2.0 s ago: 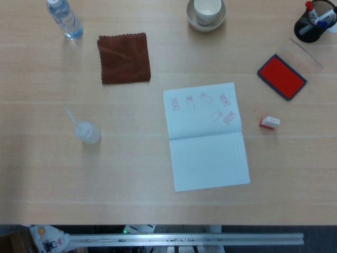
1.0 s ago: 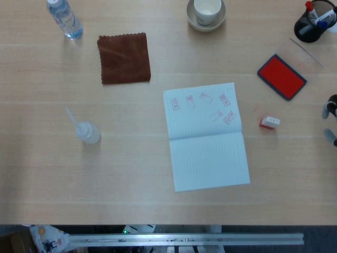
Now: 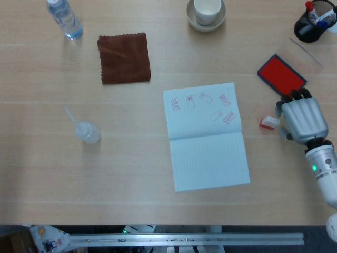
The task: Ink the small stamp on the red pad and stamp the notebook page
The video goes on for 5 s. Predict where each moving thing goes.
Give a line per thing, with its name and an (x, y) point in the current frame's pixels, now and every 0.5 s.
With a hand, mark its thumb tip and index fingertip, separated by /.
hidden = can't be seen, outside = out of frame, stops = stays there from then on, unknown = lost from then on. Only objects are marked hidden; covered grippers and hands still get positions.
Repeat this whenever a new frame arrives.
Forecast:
small white and red stamp: (270, 123) (269, 122) (269, 121) (269, 121) (268, 119) (267, 118) (267, 118) (287, 96) (301, 81) (289, 80) (285, 81)
five-fingered robot hand: (282, 129)/(279, 115) (279, 126)/(277, 113) (278, 125)/(275, 112) (274, 123)/(272, 113) (270, 122)/(269, 113) (268, 121)/(267, 113) (269, 120)/(267, 113) (290, 99)/(287, 91) (302, 84)/(301, 76) (289, 84)/(287, 76) (285, 85)/(283, 76)

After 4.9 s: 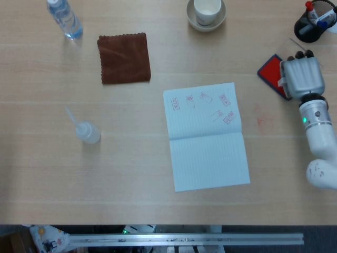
small white and red stamp: (285, 81) (285, 81) (284, 81) (284, 81) (284, 81) (280, 82) (259, 88) (233, 109) (213, 114) (208, 110) (205, 108)
five-fingered robot hand: (285, 85)/(283, 76) (285, 85)/(283, 76) (285, 85)/(283, 76) (285, 85)/(283, 76) (284, 84)/(282, 76) (281, 85)/(279, 77) (262, 91)/(259, 83) (237, 111)/(232, 102) (217, 116)/(211, 108) (212, 113)/(206, 105) (210, 111)/(204, 104)

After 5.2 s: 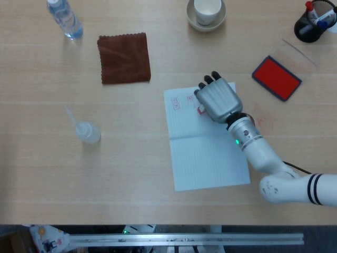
small white and red stamp: (204, 108) (204, 107) (204, 107) (210, 101) (219, 92) (252, 96) (260, 103) (257, 105) stops
five-fingered robot hand: (209, 111)/(203, 104) (209, 111)/(202, 104) (208, 110)/(202, 103) (213, 104)/(207, 97) (222, 95)/(217, 86) (254, 100)/(250, 91) (262, 106)/(258, 98) (260, 108)/(256, 99) (263, 110)/(256, 95) (281, 101)/(273, 84) outside

